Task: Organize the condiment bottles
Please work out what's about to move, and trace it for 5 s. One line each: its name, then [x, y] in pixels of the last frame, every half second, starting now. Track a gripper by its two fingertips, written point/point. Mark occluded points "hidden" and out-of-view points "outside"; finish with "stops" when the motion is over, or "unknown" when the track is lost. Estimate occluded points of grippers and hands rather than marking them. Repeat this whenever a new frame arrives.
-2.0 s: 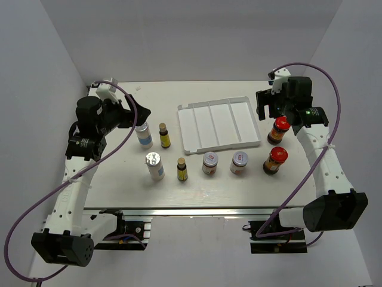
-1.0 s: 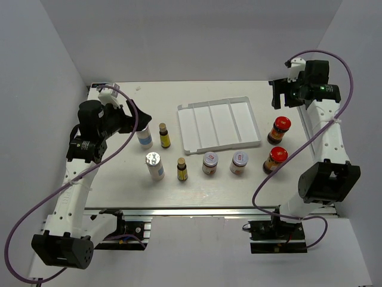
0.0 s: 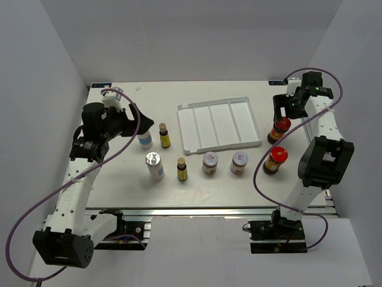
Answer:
red-lidded sauce jar: [278, 130] [278, 130] [278, 130] [279, 129] [269, 118] [254, 112] [246, 117] stops
robot's left gripper: [136, 122]/[153, 121] [136, 123]/[153, 121] [138, 124]/[154, 122] [139, 124]/[155, 121] [141, 122]/[156, 120] [141, 122]/[156, 120] [140, 123]/[156, 121] [140, 123]/[155, 121] [142, 125]/[157, 124] stops
robot's right gripper: [275, 121]/[293, 118] [274, 129]/[291, 126] [273, 129]/[288, 127] [274, 129]/[288, 126] [265, 115]/[279, 111] [247, 111]/[259, 106] [239, 116]/[252, 109] [246, 105]/[261, 95] [262, 149]/[278, 140] [269, 159]/[285, 150] [272, 161]/[285, 154]

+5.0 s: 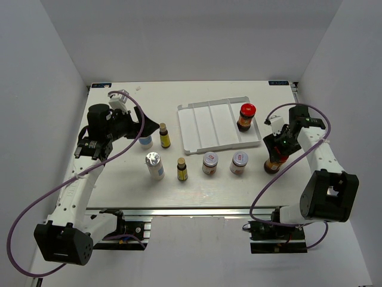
red-lidded sauce jar: [276, 160] [274, 151] [271, 140] [263, 128] [254, 127] stops
white-lidded small jar: [239, 163] [239, 163] [239, 163] [239, 163] [239, 163] [239, 163] [239, 163] [239, 163] [239, 163] [240, 162] [237, 144]
robot's left gripper: [143, 126]/[159, 125] [143, 127]/[159, 126] [143, 126]/[159, 126] [143, 125]/[158, 125] [143, 125]/[158, 124] [172, 124]/[188, 128] [213, 136]/[226, 147] [238, 146]/[250, 161] [236, 154]/[245, 166] [237, 154]/[246, 165] [234, 139]/[245, 149]
robot's right gripper: [272, 161]/[285, 155] [271, 157]/[283, 150] [268, 140]/[281, 134] [262, 124]/[274, 117] [250, 125]/[261, 118] [248, 129]/[260, 122] [259, 117]/[272, 112] [278, 122]/[290, 122] stops

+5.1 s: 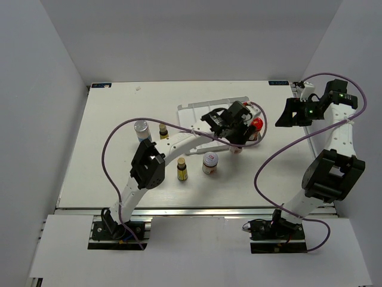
white-lidded small jar: [237, 142] [223, 114] [223, 122] [223, 122] hidden [223, 122] [223, 122] hidden hidden hidden hidden
white-lidded small jar: [209, 163] [209, 163] [209, 163] [209, 163] [209, 163] [210, 163] [210, 163] [216, 154] [222, 137] [225, 128] [228, 129]
robot's left gripper: [232, 134]/[243, 143] [218, 108]/[230, 114] [218, 114]/[230, 120] [215, 101]/[229, 108] [211, 140]/[226, 151] [205, 150]/[219, 161] [205, 158]/[217, 168] [207, 153]/[218, 162] [216, 133]/[228, 141] [217, 123]/[229, 129] [221, 125]/[233, 131]
robot's right gripper: [276, 125]/[288, 124] [275, 125]/[288, 125] [274, 129]/[286, 128] [264, 137]/[275, 130] [256, 147]/[265, 137] [256, 146]/[265, 136] [257, 146]/[266, 136] [257, 146]/[266, 136] [257, 145]/[267, 135] [256, 148]/[266, 139] [256, 149]/[266, 139]

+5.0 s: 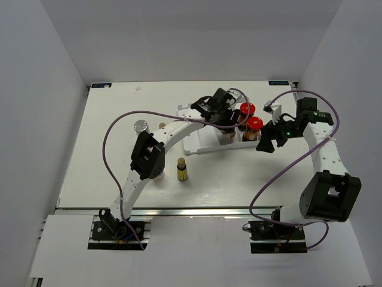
slim yellow-label bottle: [182, 170] [182, 170] [182, 170] [182, 170] [182, 170] [182, 170] [182, 170] [182, 169] [182, 168] [182, 166] [185, 143]
robot's left gripper: [221, 125]/[233, 131] [220, 128]/[233, 135] [221, 125]/[236, 133] [197, 101]/[217, 108] [153, 106]/[177, 108] [144, 112]/[169, 112] [143, 111]/[168, 111] [142, 112]/[167, 112] stops
robot's right gripper: [256, 149]/[266, 139] [256, 150]/[266, 140] [255, 152]/[263, 140] [224, 177]/[224, 158] [188, 171]/[191, 153] [177, 166]/[180, 149] [177, 168]/[179, 153] [177, 166]/[178, 159] [179, 168]/[179, 162] [177, 162]/[178, 155] [181, 138]/[183, 131]

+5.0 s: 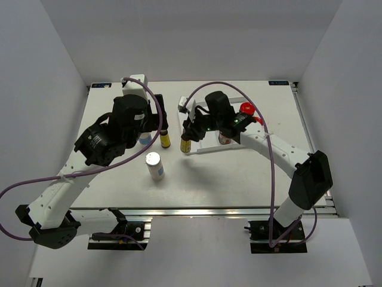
slim yellow-label bottle: [186, 142] [196, 122] [201, 116] [202, 116] stops
slim yellow-label bottle: [164, 136] [164, 136] [164, 136] [164, 136] [164, 136] [165, 136] [166, 136] [167, 134] [177, 129] [205, 129] [213, 132]
robot's left gripper: [140, 114]/[165, 113] [142, 113]/[167, 113] [147, 118]/[171, 118] [153, 121]/[176, 123] [157, 123]/[177, 124] [159, 124]/[172, 125] [159, 127]/[171, 128] [161, 130]/[168, 131] [169, 114]/[177, 114] [199, 118]/[206, 119] [209, 125]/[216, 127]
robot's right gripper: [182, 136]/[184, 129] [193, 112]/[197, 107] [199, 109]/[203, 105] [197, 112]/[206, 102] [207, 100]/[218, 88] [222, 98]/[235, 87] [228, 100]/[241, 90] [228, 101]/[242, 91] [230, 103]/[243, 93] [231, 105]/[245, 95] [234, 107]/[247, 97]

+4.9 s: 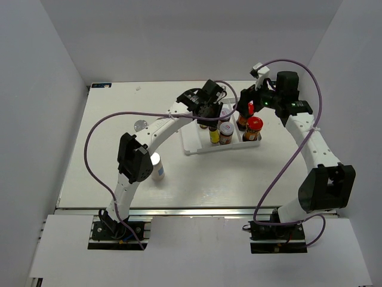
white shaker with silver lid: [155, 166] [155, 166] [155, 166] [155, 166] [155, 166] [155, 166] [155, 165] [156, 162] [171, 142] [186, 127] [191, 131]
robot's left gripper: [209, 125]/[216, 127] [207, 127]/[214, 129] [204, 127]/[216, 131] [200, 124]/[216, 129] [156, 99]/[178, 99] [127, 115]/[151, 112] [118, 119]/[142, 114] [118, 123]/[142, 117] [122, 131]/[144, 126] [124, 131]/[146, 125] [126, 134]/[148, 128]
robot's right gripper: [233, 106]/[247, 97] [233, 108]/[247, 99] [234, 108]/[247, 99] [233, 118]/[245, 104] [205, 170]/[203, 150] [170, 176]/[172, 159] [151, 169]/[154, 151] [149, 168]/[151, 155] [164, 145]/[168, 133] [182, 127]/[188, 116] [184, 130]/[190, 119]

